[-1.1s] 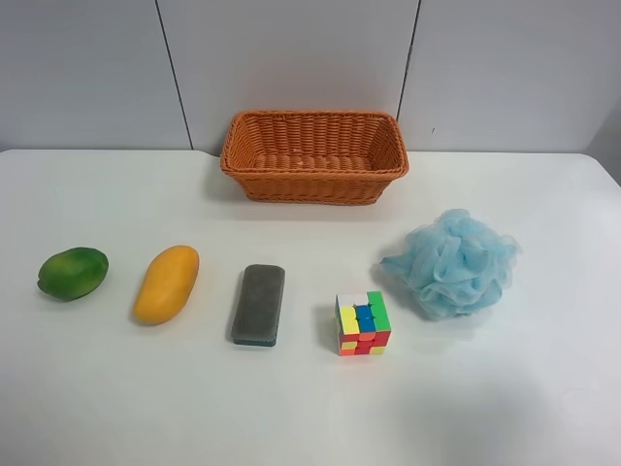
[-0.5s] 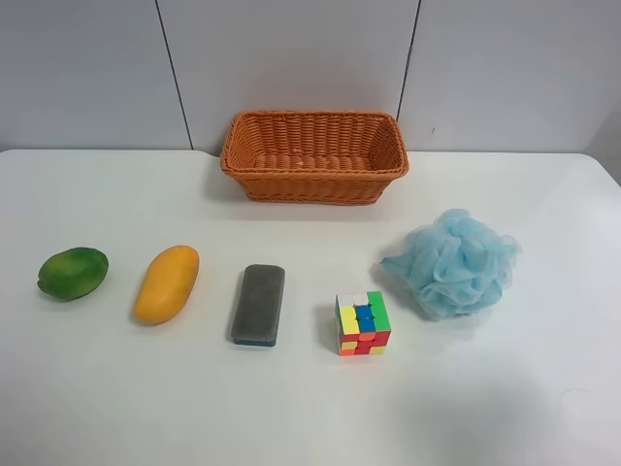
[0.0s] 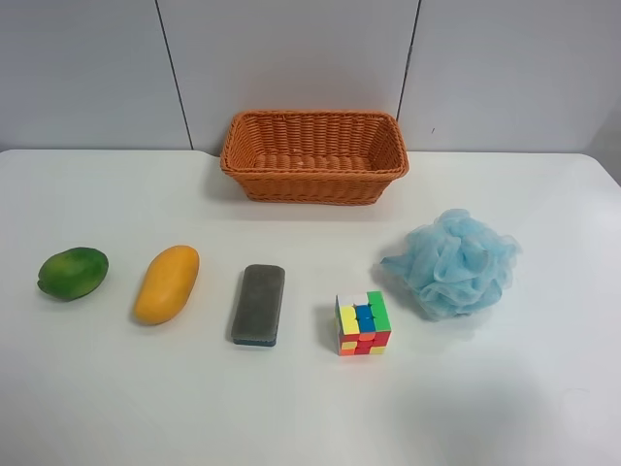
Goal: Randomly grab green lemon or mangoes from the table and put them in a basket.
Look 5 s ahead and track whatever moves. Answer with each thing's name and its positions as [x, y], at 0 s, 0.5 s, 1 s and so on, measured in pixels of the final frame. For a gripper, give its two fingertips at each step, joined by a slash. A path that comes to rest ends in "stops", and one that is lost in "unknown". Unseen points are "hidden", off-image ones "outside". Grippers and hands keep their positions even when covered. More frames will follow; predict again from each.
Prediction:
yellow mango: [167, 284] [167, 284] [167, 284] [167, 284] [167, 284] [167, 284] [167, 284] [169, 290] [167, 236] [202, 141] [285, 95]
black robot gripper: outside outside [31, 207]/[123, 204] [113, 256]/[191, 265] [129, 275]/[202, 285] [134, 283]/[205, 293] [138, 285]/[208, 296] [148, 286]/[194, 295] [146, 232]/[193, 241] [182, 139]/[226, 148] [268, 101]/[304, 109]

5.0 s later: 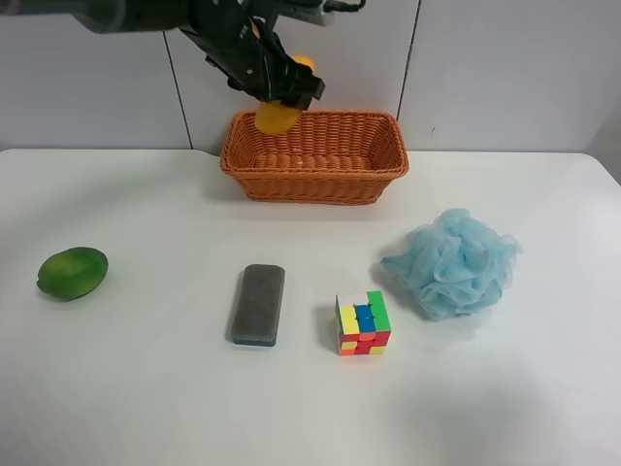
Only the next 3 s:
yellow mango: [285, 95] [299, 122] [308, 139] [317, 156] stops
black robot gripper: [268, 101]/[304, 109] [283, 127]/[317, 136] [277, 125]/[318, 139] [190, 57]/[245, 84] outside outside outside

